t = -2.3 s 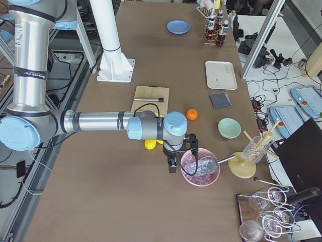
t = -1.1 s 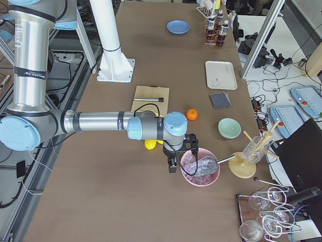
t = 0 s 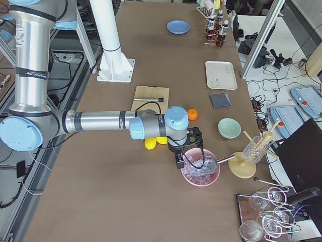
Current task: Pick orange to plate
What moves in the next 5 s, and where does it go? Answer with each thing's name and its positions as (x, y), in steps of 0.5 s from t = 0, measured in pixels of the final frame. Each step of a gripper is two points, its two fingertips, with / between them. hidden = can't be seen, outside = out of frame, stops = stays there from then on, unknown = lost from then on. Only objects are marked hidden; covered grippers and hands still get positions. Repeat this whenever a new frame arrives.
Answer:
blue plate: (178, 27) (178, 27) (178, 27) (178, 27) (178, 28) (178, 28) (179, 32) (181, 45) (183, 57) (180, 65) (178, 72)
left gripper: (180, 168)/(179, 159) (181, 163)/(180, 155) (182, 158)/(181, 150) (182, 153)/(181, 146) (183, 153)/(182, 145) (183, 153)/(182, 145) (183, 152)/(182, 145) (183, 152)/(182, 144) (184, 151)/(183, 144) (186, 148)/(185, 141) (189, 141)/(189, 133)
right gripper: outside outside outside (178, 21)/(178, 19) (179, 22)/(179, 20) (180, 22)/(180, 21) (181, 26)/(181, 25) (182, 38)/(182, 36) (183, 50)/(183, 48) (181, 57)/(181, 55) (181, 54)/(181, 51)

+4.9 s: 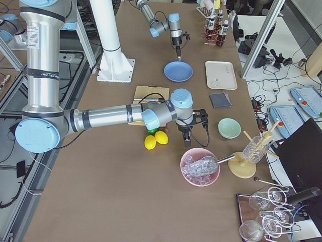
orange: (192, 114) (192, 114) (192, 114) (192, 114) (192, 114) (192, 114) (192, 114) (191, 108) (190, 91) (188, 77) (181, 72)
left gripper: (188, 146)/(187, 139) (194, 126)/(194, 120) (200, 106)/(201, 101) (200, 108)/(201, 103) (198, 111)/(198, 106) (195, 115)/(194, 110) (194, 118)/(192, 112) (192, 111)/(191, 106) (189, 94)/(191, 90) (186, 79)/(190, 76) (179, 74)/(183, 71)
right gripper: (180, 62)/(180, 59) (185, 34)/(185, 32) (191, 7)/(191, 4) outside outside outside outside outside outside outside outside

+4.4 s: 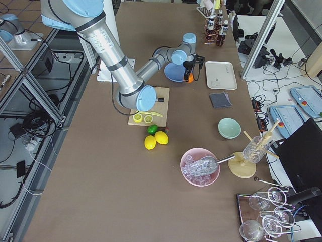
orange: (189, 78) (182, 73) (178, 70) stops
left gripper: (187, 80)/(191, 77) (180, 75)/(184, 72) (176, 71)/(180, 68) (179, 71)/(182, 67) (189, 81)/(191, 77) (196, 108)/(198, 103) (193, 146)/(195, 140) (187, 178)/(189, 170) (180, 195)/(182, 186) stops

